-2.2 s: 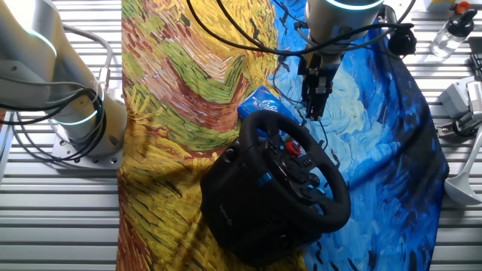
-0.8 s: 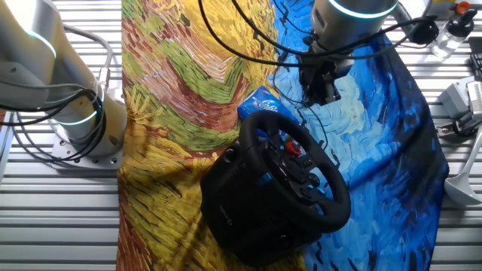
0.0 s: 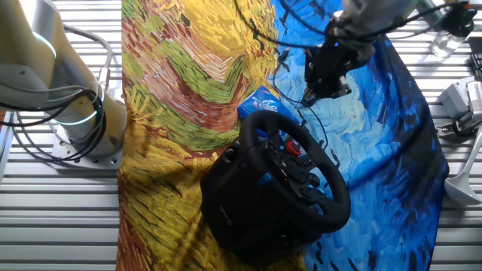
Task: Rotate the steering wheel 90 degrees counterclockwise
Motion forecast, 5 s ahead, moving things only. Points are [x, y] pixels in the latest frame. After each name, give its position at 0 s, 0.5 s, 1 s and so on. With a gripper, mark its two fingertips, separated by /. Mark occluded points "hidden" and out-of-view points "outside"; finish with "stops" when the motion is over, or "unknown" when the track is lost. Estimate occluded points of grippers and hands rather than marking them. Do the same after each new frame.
gripper: [308, 97]/[308, 97] [308, 106]/[308, 106] [309, 130]/[309, 130] [313, 147]/[313, 147] [311, 153]/[311, 153] [311, 153]/[311, 153] [310, 153]/[310, 153] stops

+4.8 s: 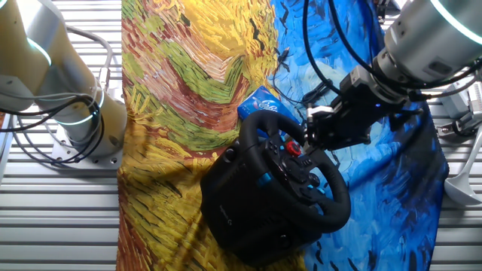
gripper: [307, 151]/[307, 151] [307, 151]/[307, 151] [296, 157]/[296, 157] [279, 160]/[279, 160] [273, 156]/[275, 155] [267, 158]/[284, 152] [254, 163]/[278, 155] [250, 165]/[275, 157] stops

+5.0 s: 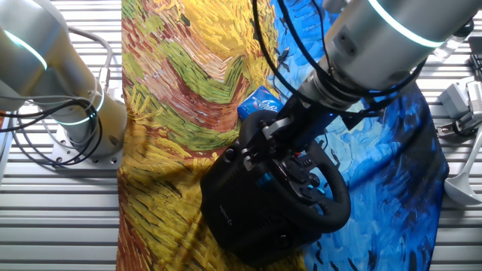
gripper: [250, 164]/[276, 158] [249, 164]/[276, 158] [251, 166]/[275, 156] [251, 167]/[274, 156] [251, 165]/[275, 157] [251, 166]/[274, 157] [250, 167]/[272, 156] [252, 167]/[273, 155] [251, 166]/[273, 156] [248, 169]/[271, 159] [247, 174]/[271, 163]

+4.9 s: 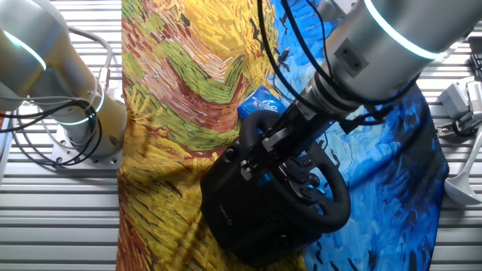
gripper: [247, 173]/[271, 162] [249, 177]/[272, 166] [250, 182]/[274, 172] [253, 182]/[269, 175] [257, 181]/[267, 177] [258, 182]/[268, 177] [260, 189]/[270, 183] [262, 192]/[271, 185] [263, 193]/[272, 186] [264, 195]/[272, 188] [267, 198]/[275, 191]

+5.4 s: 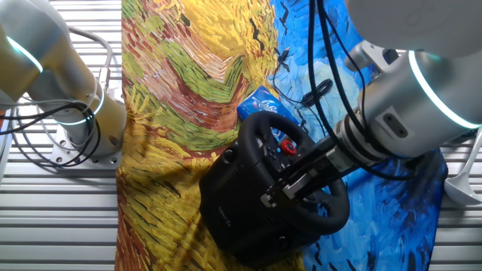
gripper: [267, 199]/[275, 192] [267, 199]/[275, 192] [267, 199]/[275, 192] [267, 198]/[275, 191] [267, 197]/[276, 191] [262, 198]/[282, 186] [264, 187]/[299, 180] [266, 169]/[294, 175] [257, 151]/[295, 167] [253, 140]/[291, 158] [254, 140]/[292, 158]

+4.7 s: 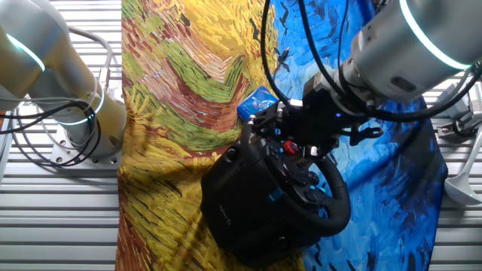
gripper: [253, 140]/[291, 158] [254, 140]/[292, 158] [254, 139]/[293, 159] [253, 141]/[291, 159] [254, 139]/[292, 159] [256, 140]/[290, 159] [254, 132]/[291, 154] [245, 127]/[283, 146] [232, 130]/[270, 144] [223, 133]/[260, 147] [226, 136]/[255, 147]

